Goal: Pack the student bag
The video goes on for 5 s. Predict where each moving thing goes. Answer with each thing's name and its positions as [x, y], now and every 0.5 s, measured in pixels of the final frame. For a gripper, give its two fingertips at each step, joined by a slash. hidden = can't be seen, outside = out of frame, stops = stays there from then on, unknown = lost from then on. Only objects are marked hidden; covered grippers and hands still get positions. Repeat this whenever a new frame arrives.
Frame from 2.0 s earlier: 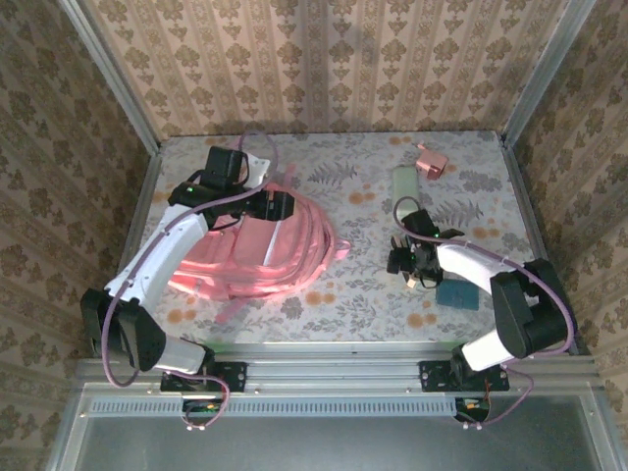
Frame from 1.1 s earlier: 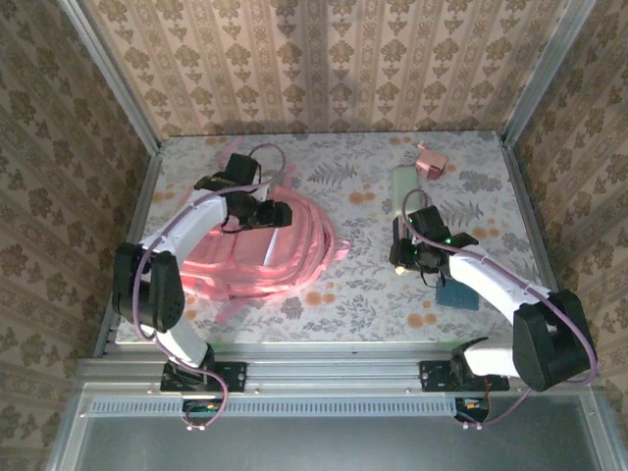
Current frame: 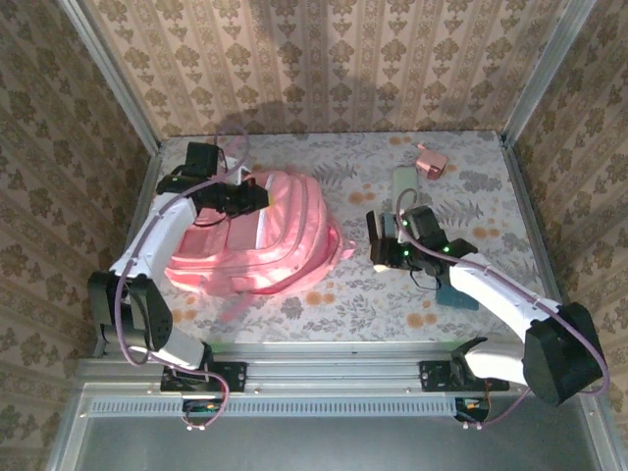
pink backpack: [254, 235] [271, 230] [278, 225] [282, 226] [288, 229] [290, 232] [292, 233] [292, 233] [292, 232] [292, 232] [290, 228]
blue-grey stapler: [381, 240] [352, 237] [331, 239] [329, 241] [333, 239] hidden hidden hidden hidden hidden hidden
pale green glasses case: [406, 192] [406, 192] [406, 192] [406, 192] [406, 192] [406, 192] [406, 192] [406, 192] [406, 192] [406, 189] [390, 189]
robot's left gripper: [272, 204]/[272, 204] [281, 191]/[281, 191] [283, 183]/[283, 182] [283, 181]/[283, 181] [285, 186]/[285, 186] [291, 197]/[291, 197] [290, 198]/[291, 198] [291, 198]/[291, 198] [291, 198]/[291, 198] [288, 197]/[288, 196] [284, 188]/[284, 188]
robot's right gripper: [374, 254]/[389, 256] [345, 251]/[359, 254] [317, 242]/[331, 249] [307, 237]/[331, 246] [356, 222]/[379, 230] [384, 232]/[417, 238] [384, 203]/[418, 203] [388, 198]/[420, 198] [392, 207]/[423, 207] [395, 204]/[417, 206] [379, 216]/[400, 219]

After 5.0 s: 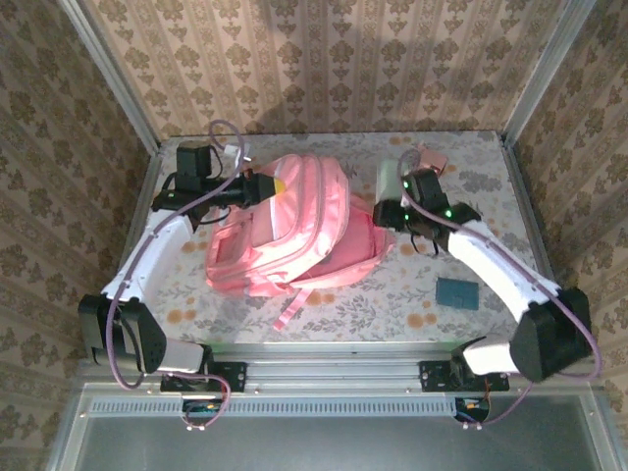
pale green glasses case: [390, 189] [358, 232] [331, 235] hidden hidden hidden hidden hidden hidden hidden hidden
teal wallet: [457, 293] [457, 293] [457, 293] [457, 293] [457, 293] [457, 293] [457, 293] [457, 293] [453, 290] [444, 280] [436, 275]
robot's left gripper: [284, 188]/[284, 188] [287, 180]/[287, 180] [288, 175]/[288, 175] [288, 174]/[289, 173] [283, 173]/[283, 172] [281, 179]/[281, 178] [295, 183]/[295, 183] [281, 186]/[282, 186] [290, 195]/[291, 195] stops
robot's right gripper: [379, 215]/[400, 218] [353, 256]/[370, 254] [322, 256]/[339, 248] [273, 239]/[294, 234] [284, 236]/[307, 230] [323, 231]/[354, 225] [345, 250]/[377, 245] [375, 260]/[406, 262] [437, 267]/[469, 289] [427, 265]/[453, 290] [411, 252]/[438, 273]

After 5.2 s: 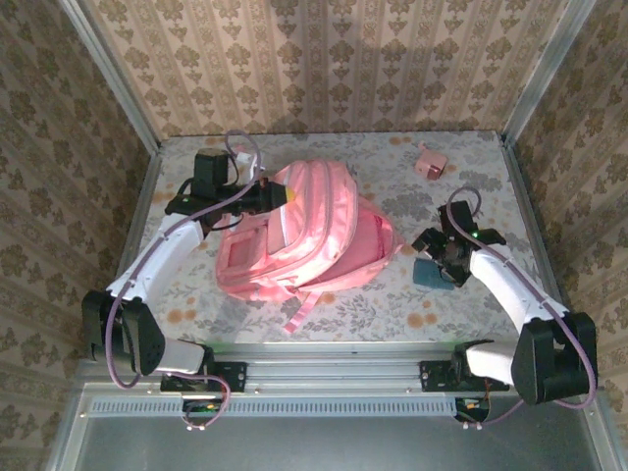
teal wallet: [434, 274] [434, 274] [431, 275] [428, 276] [417, 277] [412, 279] [412, 280] [411, 280] [413, 275] [415, 270] [402, 255]
robot's left gripper: [292, 197]/[292, 197] [293, 198]/[293, 198] [293, 198]/[294, 198] [293, 198]/[293, 198] [293, 198]/[293, 198] [293, 198]/[293, 198] [293, 198]/[293, 198] [293, 198]/[293, 198] [293, 198]/[293, 198] [293, 198]/[293, 198] [308, 205]/[308, 205]
robot's right gripper: [422, 250]/[449, 274] [430, 245]/[457, 268] [421, 226]/[445, 248] [423, 237]/[445, 261] [409, 258]/[434, 280] [412, 265]/[442, 284] [412, 269]/[432, 299] [409, 263]/[424, 295] [411, 271]/[425, 294] [414, 255]/[429, 277] [409, 232]/[427, 247]

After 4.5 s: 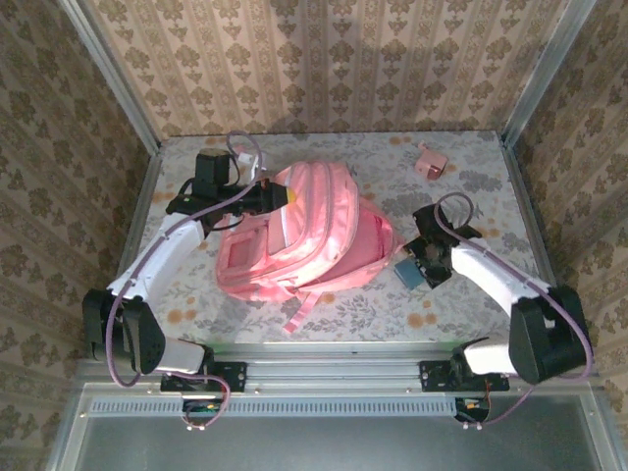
blue-grey stapler: hidden hidden hidden hidden [341, 259] [337, 257] [337, 256] [337, 249] [337, 239] [339, 242] [341, 243]
teal wallet: [415, 270] [402, 255] [381, 250] hidden hidden hidden hidden hidden hidden hidden hidden
robot's left gripper: [293, 198]/[293, 198] [308, 205]/[308, 205] [300, 199]/[300, 199] [306, 201]/[306, 201] [302, 195]/[302, 195] [296, 188]/[297, 188] [288, 185]/[288, 184] [281, 181]/[281, 181] [276, 175]/[276, 175] [293, 187]/[293, 187] [294, 191]/[295, 190]
robot's right gripper: [414, 255]/[429, 278] [410, 232]/[428, 248] [372, 237]/[390, 247] [338, 237]/[353, 247] [292, 236]/[306, 249] [262, 221]/[283, 239] [275, 229]/[297, 244] [295, 229]/[315, 242] [337, 220]/[354, 236] [381, 162]/[409, 177] [414, 130]/[444, 143]

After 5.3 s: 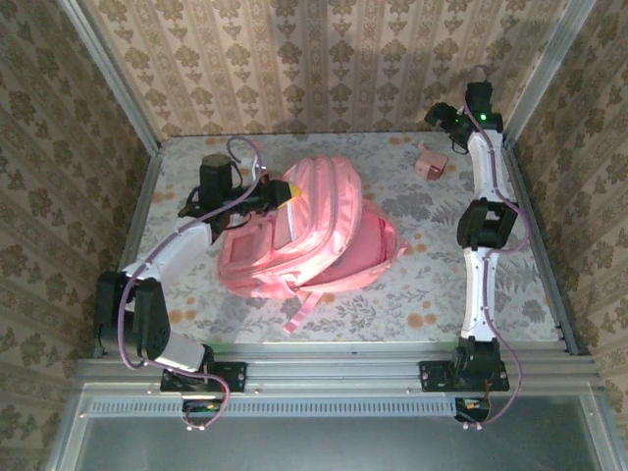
pink pencil sharpener: [431, 163] [423, 164] [414, 166] [411, 165] [411, 164] [410, 161] [411, 165] stops
robot's right gripper: [431, 119]/[455, 136] [415, 141]/[434, 161] [394, 166]/[421, 178] [403, 161]/[431, 174] [401, 149]/[426, 164] [406, 152]/[423, 162] [410, 159]/[426, 166] [403, 165]/[429, 171] [398, 159]/[429, 166] [395, 169]/[422, 175] [399, 169]/[417, 173]

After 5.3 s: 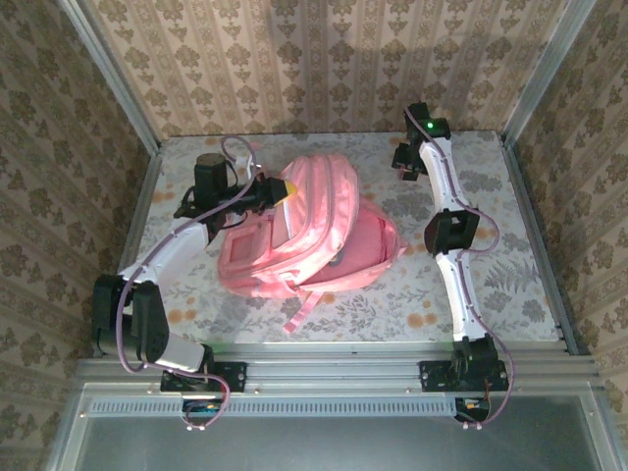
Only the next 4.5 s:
pink backpack: [303, 229] [304, 230] [304, 230] [306, 232] [316, 235] [328, 237] stops
blue-grey stapler: [341, 243] hidden hidden hidden [355, 258] [361, 262] [364, 265] [363, 265] [363, 263] [362, 260]
pink pencil sharpener: [408, 167] [407, 154] [406, 141] [403, 185] [391, 231] hidden hidden hidden hidden hidden
robot's left gripper: [294, 191]/[294, 191] [296, 191]/[296, 190] [297, 193]/[297, 193] [302, 196]/[302, 196] [318, 196]/[319, 196] [324, 189]/[324, 189] [322, 187]/[322, 187] [322, 188]/[322, 188] [316, 186]/[316, 186] [311, 187]/[311, 187]
robot's right gripper: [400, 167]/[419, 171] [387, 128]/[409, 131] [404, 131]/[429, 131] [403, 198]/[429, 196] [391, 247]/[412, 249] [365, 252]/[377, 257] [338, 240]/[350, 247] [306, 232]/[328, 242] [315, 237]/[339, 240] [359, 243]/[384, 247]

